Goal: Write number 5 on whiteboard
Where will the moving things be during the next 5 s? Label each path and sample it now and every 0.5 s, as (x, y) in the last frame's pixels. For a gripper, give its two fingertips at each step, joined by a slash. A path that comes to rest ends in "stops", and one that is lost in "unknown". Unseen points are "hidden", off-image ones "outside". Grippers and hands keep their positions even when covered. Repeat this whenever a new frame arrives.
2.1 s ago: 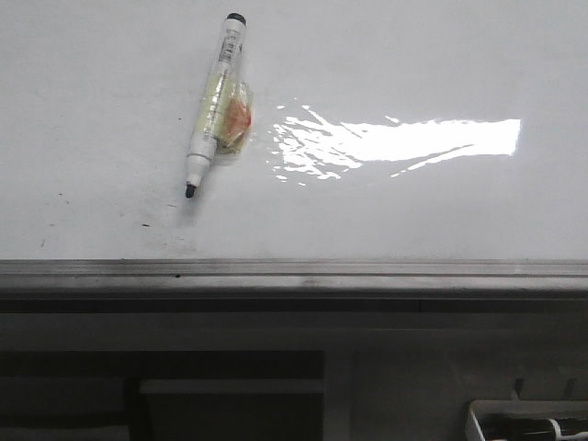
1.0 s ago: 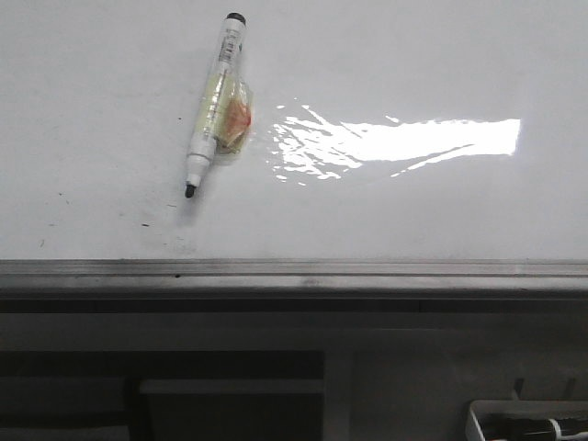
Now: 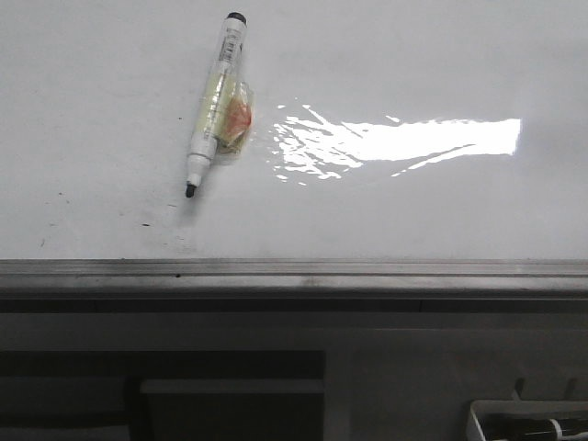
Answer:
white marker with taped red magnet: (218, 107) (218, 107) (218, 107) (231, 103) (258, 107) (277, 137) (298, 172) (283, 192) (295, 190) (338, 103) (379, 12)
left gripper: outside (44, 90)/(0, 106) (202, 136)/(159, 117) (233, 157)/(214, 86) (220, 186)/(196, 121) (201, 221)/(189, 156) (225, 254)/(215, 175) (211, 274)/(205, 193) (202, 253)/(188, 164) (195, 204)/(167, 103) outside
right gripper: outside outside outside outside outside (461, 66)/(474, 31) (285, 152)/(292, 96) (253, 170)/(262, 129) (286, 161)/(283, 118) (312, 144)/(300, 101) outside

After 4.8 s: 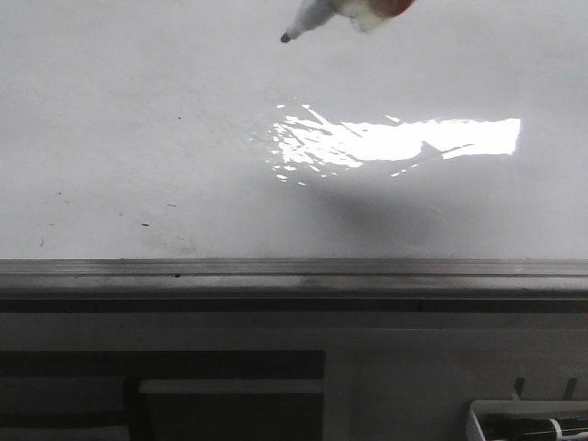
white marker with taped red magnet: (369, 2) (394, 28) (413, 39) (423, 64) (423, 126) (423, 189) (407, 67) (419, 48) (423, 56) (428, 49) (444, 27)
right gripper: outside (404, 16)/(404, 0) (413, 17)/(412, 0) (420, 42)/(419, 23) (417, 102)/(418, 81) (414, 163)/(417, 139) (410, 39)/(412, 30) (418, 21)/(415, 4) (419, 31)/(415, 10) (417, 34)/(413, 13) outside

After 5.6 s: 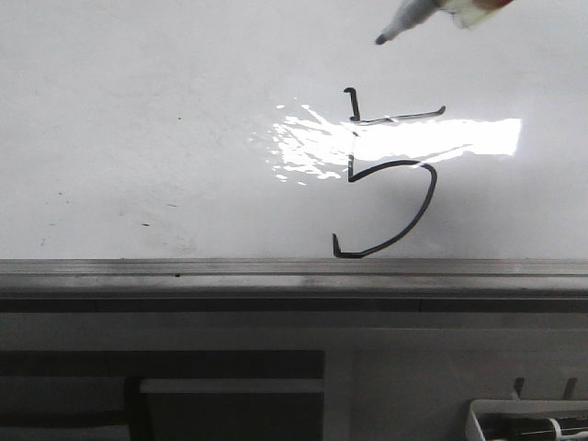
white marker with taped red magnet: (464, 1) (391, 51) (318, 102) (296, 108) (295, 108) (269, 101) (234, 92) (224, 86) (230, 105) stops
left gripper: outside outside (262, 187)/(235, 129) (263, 204)/(228, 137) (263, 212)/(227, 137) (257, 192)/(239, 118) (250, 166)/(252, 96) (254, 153)/(267, 85) (258, 151)/(270, 71) (286, 114)/(211, 120) outside
right gripper: outside outside (292, 86)/(278, 41) (284, 82)/(267, 38) (285, 81)/(267, 37) outside outside outside outside outside outside

